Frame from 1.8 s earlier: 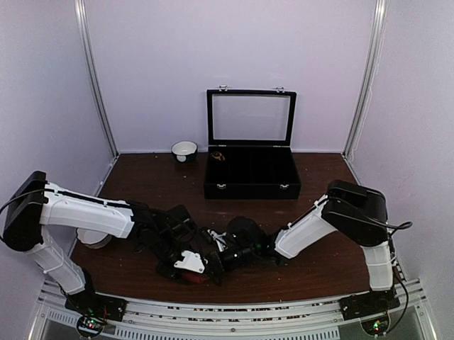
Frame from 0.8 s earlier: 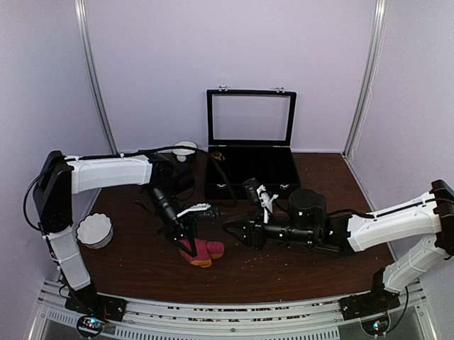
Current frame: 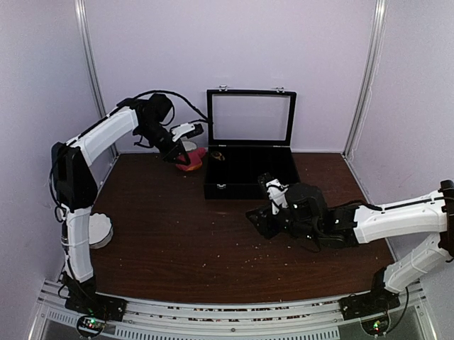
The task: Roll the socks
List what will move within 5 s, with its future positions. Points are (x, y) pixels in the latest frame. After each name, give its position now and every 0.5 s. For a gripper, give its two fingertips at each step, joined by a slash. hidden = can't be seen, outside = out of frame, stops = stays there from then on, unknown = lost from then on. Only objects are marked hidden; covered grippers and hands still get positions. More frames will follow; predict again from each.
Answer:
red and orange rolled socks: (192, 159) (200, 150) (199, 164) (196, 162) (196, 166) (190, 169) (189, 174) (189, 174) (189, 173) (200, 186) (193, 198)
black box with glass lid: (252, 147) (252, 147) (252, 147) (252, 147) (252, 147) (252, 147) (252, 147) (252, 147) (252, 154) (240, 171) (230, 183)
robot's left gripper: (189, 162)/(190, 164) (197, 153)/(198, 155) (196, 168)/(198, 170) (192, 164)/(193, 165) (192, 168)/(193, 170) (187, 171)/(188, 173) (185, 176)/(186, 179) (185, 176)/(186, 178) (185, 174)/(186, 176) (193, 188)/(194, 190) (189, 196)/(189, 198)
robot's right gripper: (246, 215)/(256, 210) (246, 173)/(256, 171) (238, 178)/(247, 177) (238, 183)/(245, 183) (226, 220)/(233, 219) (249, 156)/(264, 158) (264, 177)/(278, 177) (268, 184)/(277, 184) (273, 195)/(277, 195) (263, 217)/(267, 217) (249, 233)/(259, 232)

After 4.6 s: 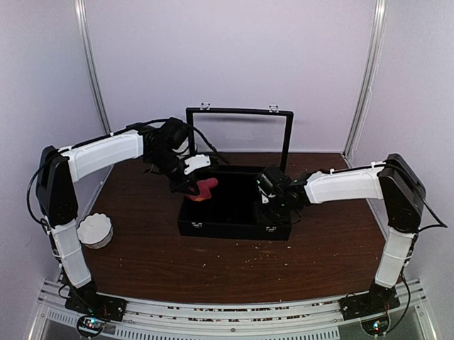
red and orange rolled socks: (202, 189) (191, 201) (192, 213) stops
black box with glass lid: (236, 176) (228, 186) stops
robot's left gripper: (197, 190)/(197, 193) (184, 200)/(184, 203) (185, 211)/(185, 214) (184, 210)/(182, 217) (189, 200)/(185, 213) (208, 198)/(207, 206) (200, 201)/(199, 209) (194, 200)/(194, 208) (202, 176)/(202, 196) (187, 200)/(185, 218) (193, 190)/(194, 207)
robot's right gripper: (255, 223)/(260, 223) (250, 234)/(262, 232) (245, 221)/(260, 220) (250, 213)/(264, 213) (257, 209)/(271, 210) (259, 216)/(273, 218) (260, 216)/(274, 217) (260, 216)/(274, 217) (260, 216)/(274, 217) (262, 213)/(276, 214) (265, 217)/(279, 218)

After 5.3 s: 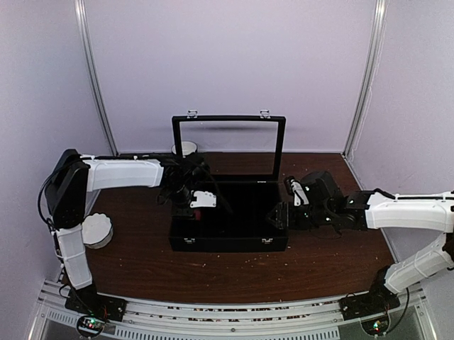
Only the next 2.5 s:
robot's left gripper: (190, 203)/(189, 220) (166, 150)/(174, 179) (106, 184)/(128, 197) (110, 180)/(132, 190) (103, 183)/(126, 190) (97, 181)/(122, 185)
robot's right gripper: (267, 218)/(281, 219) (283, 201)/(307, 204) (350, 190)/(375, 200) (366, 204)/(393, 212) (352, 193)/(379, 197) (345, 171)/(370, 174)

